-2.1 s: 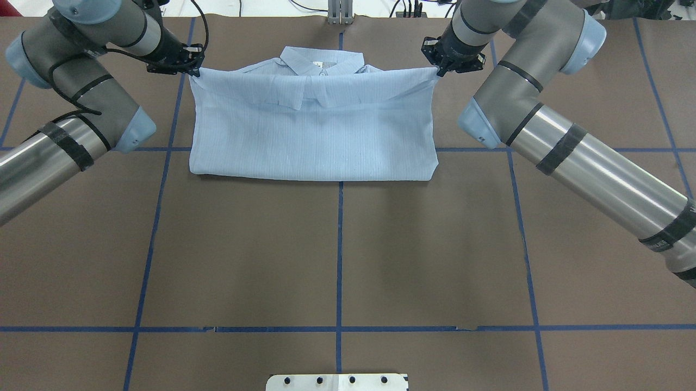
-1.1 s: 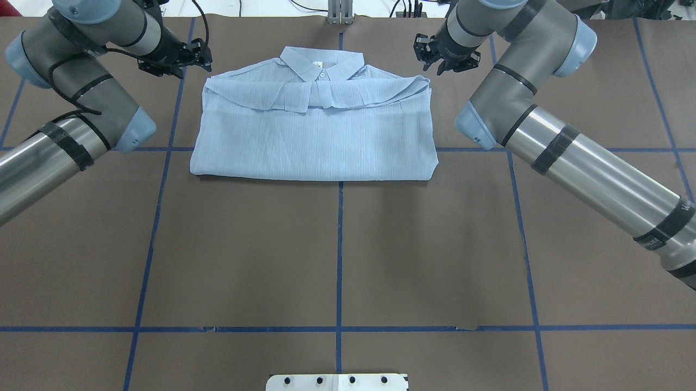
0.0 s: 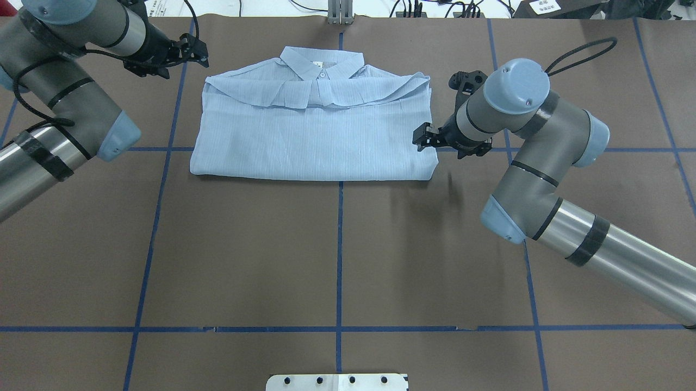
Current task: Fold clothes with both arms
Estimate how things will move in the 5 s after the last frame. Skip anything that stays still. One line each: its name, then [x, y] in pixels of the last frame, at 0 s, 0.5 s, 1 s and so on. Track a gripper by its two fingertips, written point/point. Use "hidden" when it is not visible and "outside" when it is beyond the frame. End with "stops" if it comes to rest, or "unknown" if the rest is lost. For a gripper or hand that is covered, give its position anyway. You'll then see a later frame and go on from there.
light blue collared shirt: [314, 122] [314, 122] [314, 122] [314, 122] [314, 122] [314, 122] [314, 122] [318, 122] [349, 142] [397, 186] [426, 237]
robot's right gripper: [420, 148]/[456, 155] [419, 164]/[450, 169] [424, 165]/[440, 167] [429, 163]/[443, 165] [429, 163]/[441, 165] [423, 166]/[442, 168] [429, 167]/[435, 168] [432, 165]/[432, 165] [474, 193]/[474, 193] [519, 261]/[519, 261] [510, 380]/[510, 380]

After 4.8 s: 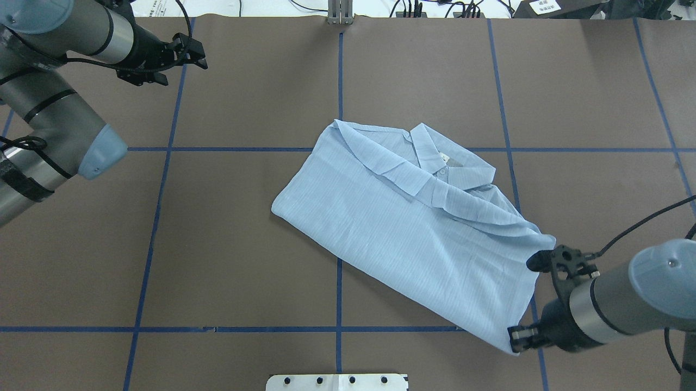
light blue collared shirt: [422, 225] [434, 262] [435, 266] [435, 266] [435, 266] [435, 266] [435, 266] [435, 266] [404, 249] [365, 227] [354, 202]
robot's left gripper: [168, 81]/[204, 66] [169, 83]/[205, 68] [204, 120]/[241, 106] [266, 207]/[303, 190] [281, 232]/[316, 216] [280, 231]/[310, 217] [283, 230]/[306, 220] [297, 225]/[298, 225] [275, 185]/[275, 185] [257, 129]/[257, 129] [282, 90]/[282, 90]
robot's right gripper: [514, 342]/[514, 342] outside [465, 335]/[499, 333] [473, 245]/[515, 248] [473, 224]/[515, 228] stops

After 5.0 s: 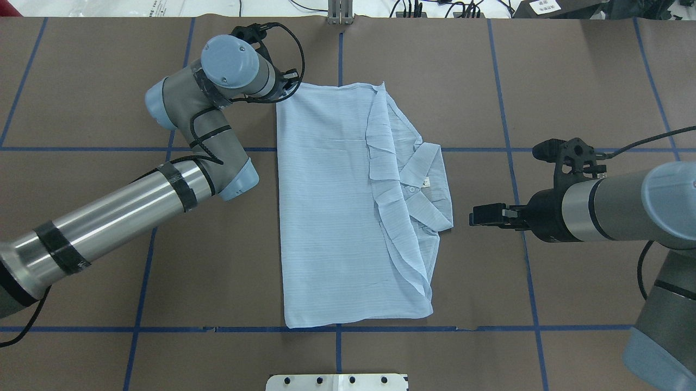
light blue collared shirt: [355, 203] [348, 190] stops
robot's left gripper: [281, 92]/[282, 92] [283, 75]/[283, 75] [278, 72]/[287, 68] [254, 61]/[287, 48] [221, 85]/[258, 73] [194, 104]/[236, 93] [192, 110]/[233, 99] [194, 112]/[235, 101] [202, 119]/[243, 107] stops
robot's right gripper: [471, 220]/[513, 224] [471, 219]/[512, 224] [468, 219]/[510, 224] [450, 215]/[492, 220] [412, 228]/[454, 228] [381, 251]/[422, 243] [381, 263]/[420, 252] [389, 260]/[428, 247] [436, 253]/[475, 239] [468, 243]/[509, 228] [411, 206]/[452, 192]

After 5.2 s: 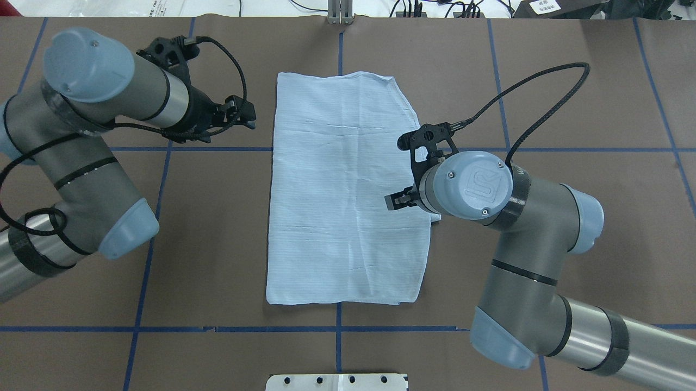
robot's left gripper: [212, 138]/[252, 126] [262, 236]/[300, 220] [267, 284]/[306, 267] [261, 293]/[298, 277] [265, 299]/[295, 287] [271, 299]/[291, 290] [282, 294]/[283, 294] [287, 295]/[287, 295] stops
robot's right gripper: [400, 200]/[442, 188] [393, 211]/[437, 204] [391, 216]/[435, 213] [390, 216]/[435, 214] [390, 216]/[435, 214] [391, 216]/[436, 214] [390, 216]/[436, 216] [385, 236]/[430, 244] [382, 276]/[424, 294] [385, 290]/[424, 309] [385, 293]/[424, 311]

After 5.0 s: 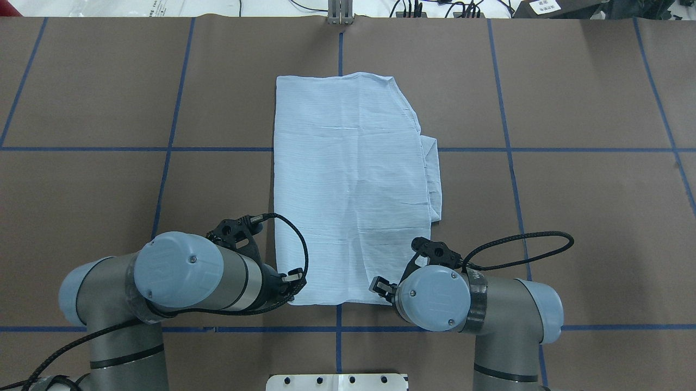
light blue collared shirt: [350, 191] [350, 191] [350, 191] [350, 191] [350, 191] [350, 191] [348, 198] [338, 228] [335, 249] [335, 231] [336, 212]
robot's left gripper: [289, 294]/[290, 294] [288, 294]/[289, 293] [288, 293]/[288, 293] [287, 293]/[288, 292] [287, 292]/[287, 291] [287, 290]/[288, 289] [281, 294]/[282, 294] [269, 341]/[270, 341] [266, 330]/[267, 330] [259, 245]/[260, 244] [263, 191]/[264, 191]
robot's right gripper: [385, 292]/[424, 311] [382, 293]/[421, 312] [380, 293]/[419, 312] [381, 294]/[416, 310] [395, 298]/[399, 300] [392, 293]/[392, 293] [395, 291]/[395, 291] [394, 324]/[394, 324] [388, 315]/[388, 315] [382, 238]/[382, 238] [373, 174]/[373, 174]

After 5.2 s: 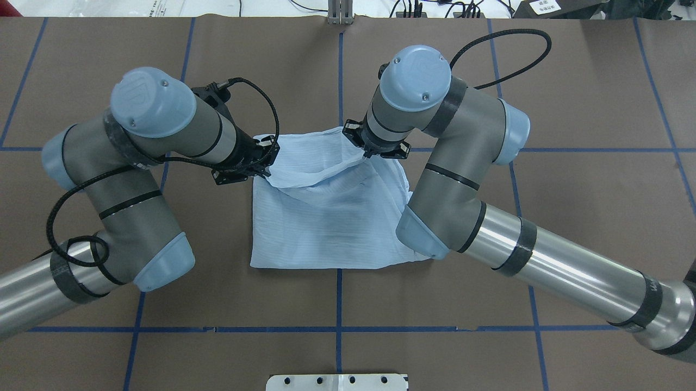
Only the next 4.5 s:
light blue collared shirt: [336, 203] [335, 198] [333, 194] stops
robot's left gripper: [265, 173]/[266, 173] [263, 148]/[263, 148] [261, 143]/[261, 142] [260, 139]/[260, 139] [258, 137]/[259, 137] [233, 135]/[264, 116] [200, 118]/[236, 100] [104, 85]/[147, 80] outside/[27, 85] outside
robot's right gripper: [368, 154]/[368, 154] [369, 138]/[369, 138] [366, 133]/[366, 133] [361, 130]/[361, 130] [360, 124]/[361, 124] [352, 105]/[380, 117] [387, 90]/[424, 102] [499, 88]/[543, 88] [613, 108]/[658, 98] outside

